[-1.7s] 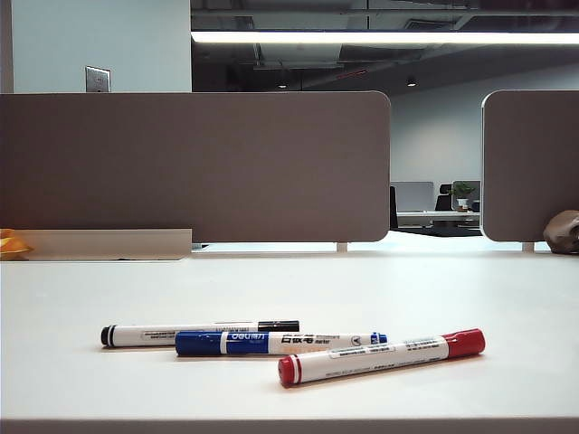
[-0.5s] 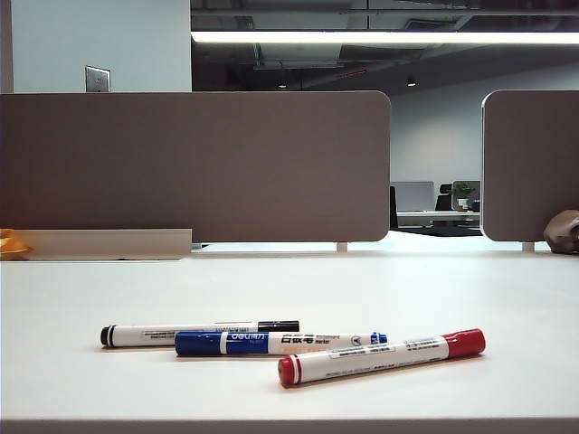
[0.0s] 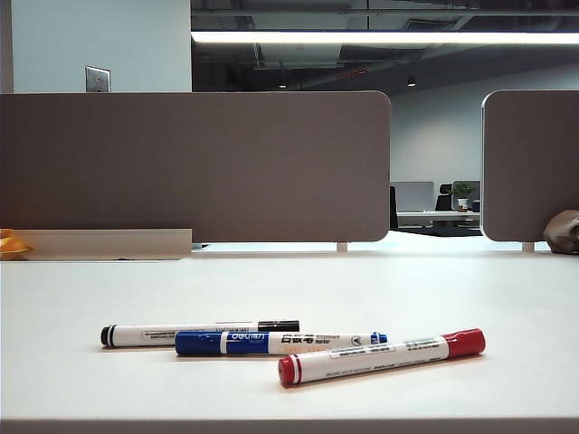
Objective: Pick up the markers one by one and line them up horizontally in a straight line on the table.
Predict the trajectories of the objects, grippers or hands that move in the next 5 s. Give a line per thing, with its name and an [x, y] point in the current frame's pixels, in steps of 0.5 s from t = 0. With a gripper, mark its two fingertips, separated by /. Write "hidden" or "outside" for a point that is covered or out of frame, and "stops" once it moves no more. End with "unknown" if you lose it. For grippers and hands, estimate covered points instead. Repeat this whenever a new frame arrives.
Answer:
robot's left gripper: outside outside [30, 83]/[34, 76] [66, 151]/[65, 150] [102, 203]/[95, 206] [91, 210]/[86, 214] [100, 204]/[100, 204] stops
robot's right gripper: outside outside [447, 52]/[449, 55] [435, 216]/[435, 216] [483, 240]/[472, 238] [460, 295]/[445, 290] [443, 324]/[429, 317] [434, 360]/[421, 351] [458, 366]/[444, 357] [482, 366]/[469, 358] [474, 373]/[459, 364]

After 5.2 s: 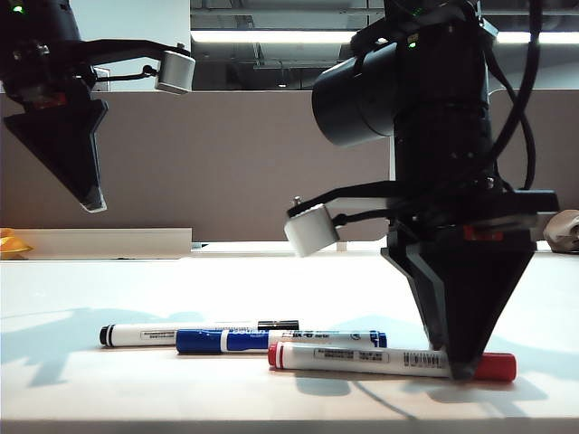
red-capped marker: [393, 362] [389, 364] [416, 364] [491, 353] [509, 344] [506, 344] [502, 345] [500, 345] [490, 337] stops
robot's right gripper: [465, 378]/[447, 368] [455, 377]/[442, 368] [485, 375]/[472, 368] [572, 361]/[558, 355] [570, 356]/[557, 349] [563, 357]/[550, 350] [555, 358]/[538, 350] [557, 361]/[532, 348] [481, 324]/[462, 308] [463, 326]/[446, 310] [467, 328]/[449, 316]

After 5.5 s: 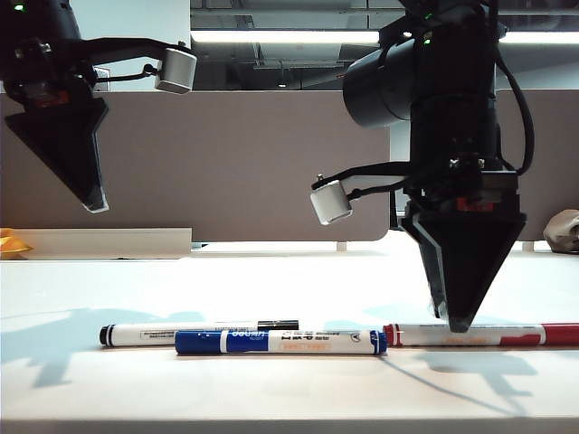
black-capped marker: [200, 334] [200, 334] [200, 334] [200, 334] [200, 334] [200, 334] [200, 334] [203, 327] [201, 327] [163, 295] [104, 301]
robot's left gripper: [98, 205]/[98, 205] [97, 205]/[97, 205] [85, 206]/[85, 206] [32, 160]/[32, 160] [20, 155]/[20, 155] [23, 153]/[23, 153] [23, 153]/[23, 153] [24, 153]/[24, 153] [30, 151]/[30, 151] [40, 146]/[40, 146] [27, 107]/[27, 107]
robot's right gripper: [460, 328]/[444, 317] [425, 323]/[410, 309] [403, 318]/[387, 304] [236, 241]/[240, 232] [222, 290]/[226, 279] [234, 305]/[238, 294] [240, 320]/[243, 308] [242, 334]/[245, 325] [223, 339]/[226, 332] [187, 313]/[192, 307] [138, 324]/[145, 318]

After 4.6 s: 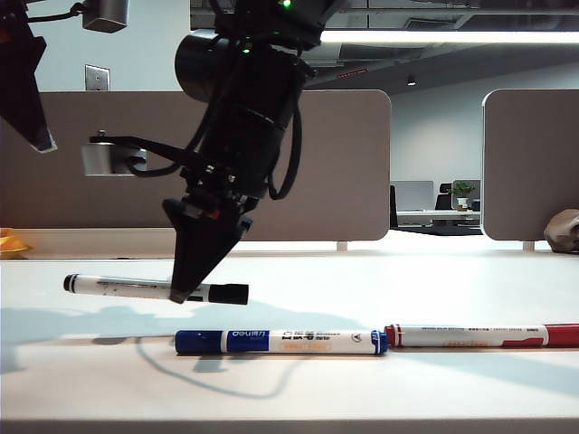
black-capped marker: [157, 289] [94, 304] [55, 311] [63, 338] [75, 340] stops
robot's left gripper: [42, 145]/[42, 145] [17, 97]/[17, 97] [7, 83]/[7, 83] [7, 83]/[7, 83] [8, 82]/[8, 82] [8, 82]/[8, 82] [9, 81]/[9, 82] [14, 80]/[14, 80] [12, 62]/[12, 62] [3, 0]/[3, 0] outside
robot's right gripper: [175, 302]/[181, 297] [113, 324]/[122, 317] [66, 334]/[77, 328] [71, 355]/[82, 349] [91, 355]/[101, 349] [78, 360]/[105, 346] [73, 363]/[101, 348] [56, 311]/[93, 297] [130, 247]/[133, 246] [236, 97]/[238, 97] [250, 83]/[252, 84]

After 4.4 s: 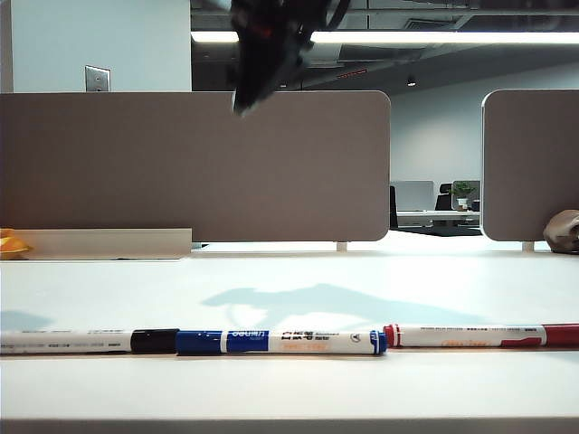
robot's left gripper: [0, 4]/[0, 4] outside outside [3, 14]/[3, 14] [5, 22]/[6, 22] outside outside outside outside outside outside
robot's right gripper: [233, 115]/[235, 115] [248, 74]/[250, 75] [282, 105]/[284, 106] [290, 181]/[293, 182] [326, 288]/[329, 288] [312, 324]/[315, 323] [311, 343]/[314, 342] [327, 343]/[330, 342] [333, 356]/[336, 355] [329, 360]/[332, 359] [323, 244]/[325, 244]

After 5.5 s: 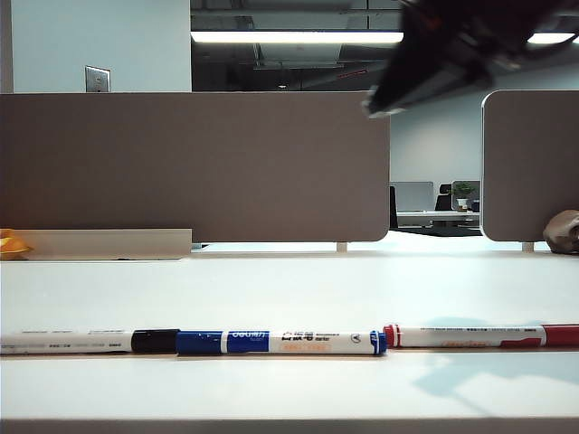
robot's right gripper: [365, 111]/[369, 112] [430, 80]/[434, 81] [479, 88]/[483, 89] [519, 102]/[524, 104] [538, 174]/[542, 175] [538, 174]/[542, 175] [540, 183]/[544, 184] [524, 207]/[528, 207] [558, 267]/[561, 266] [563, 276]/[567, 274] [563, 275]/[567, 274]

